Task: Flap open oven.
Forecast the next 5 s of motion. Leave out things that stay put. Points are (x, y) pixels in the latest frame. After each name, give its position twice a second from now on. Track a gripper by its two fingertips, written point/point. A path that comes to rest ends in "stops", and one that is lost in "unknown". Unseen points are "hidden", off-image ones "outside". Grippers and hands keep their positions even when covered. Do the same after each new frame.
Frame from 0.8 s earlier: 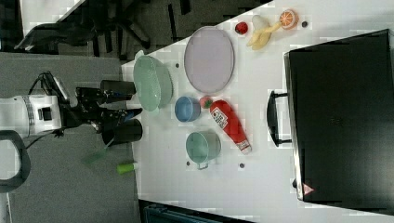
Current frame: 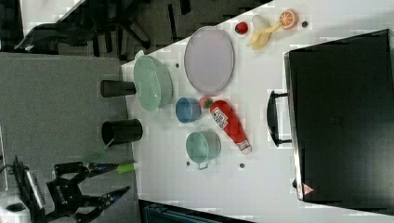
oven door with black handle: (288, 117) (288, 117) (288, 117) (288, 117) (288, 117) (287, 117) (287, 117) (283, 117) (277, 116) stops
black two-finger gripper: (119, 166)/(130, 187) (151, 159)/(157, 170) (198, 141)/(202, 147) (256, 130)/(257, 135) (278, 128)/(276, 132) (280, 126)/(277, 128) (282, 123)/(279, 125) (276, 121)/(274, 123) (265, 119)/(264, 122) (247, 115)/(246, 119) (227, 110)/(224, 114)

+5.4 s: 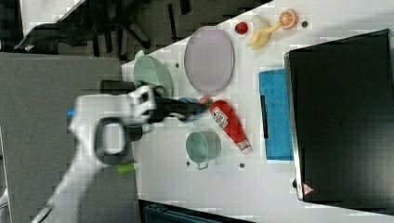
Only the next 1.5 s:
black two-finger gripper: (209, 105)/(204, 110) (168, 117)/(160, 122) (131, 127)/(119, 134) (134, 123)/(126, 132)

